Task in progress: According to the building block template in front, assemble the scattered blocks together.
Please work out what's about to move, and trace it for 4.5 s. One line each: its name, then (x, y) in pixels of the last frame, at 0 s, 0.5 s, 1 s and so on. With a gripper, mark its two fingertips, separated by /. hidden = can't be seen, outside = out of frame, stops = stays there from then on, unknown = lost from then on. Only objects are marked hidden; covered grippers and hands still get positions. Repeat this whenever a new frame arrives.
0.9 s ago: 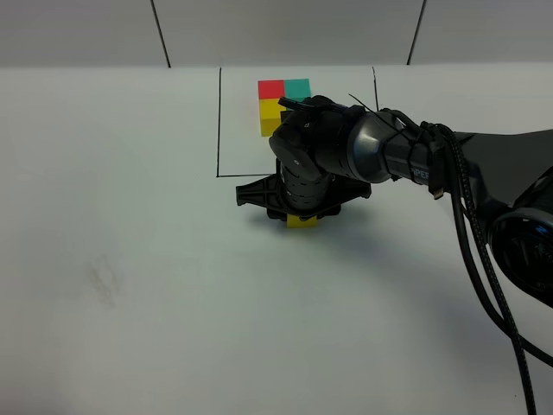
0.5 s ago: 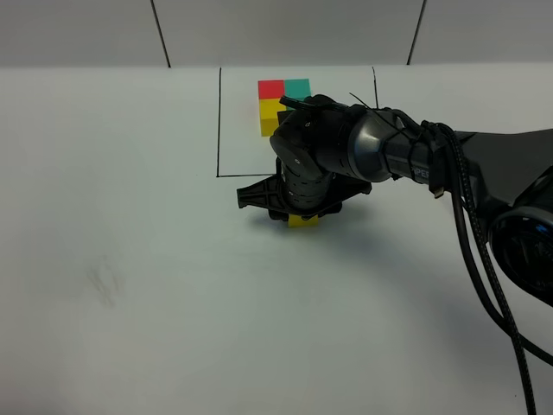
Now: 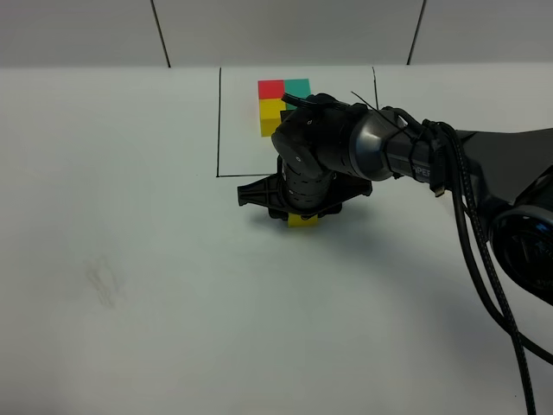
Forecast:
black robot gripper: (283, 216)/(322, 214) (283, 215)/(324, 212) (264, 199)/(357, 194) (356, 189)/(473, 165) outside outside outside outside outside outside

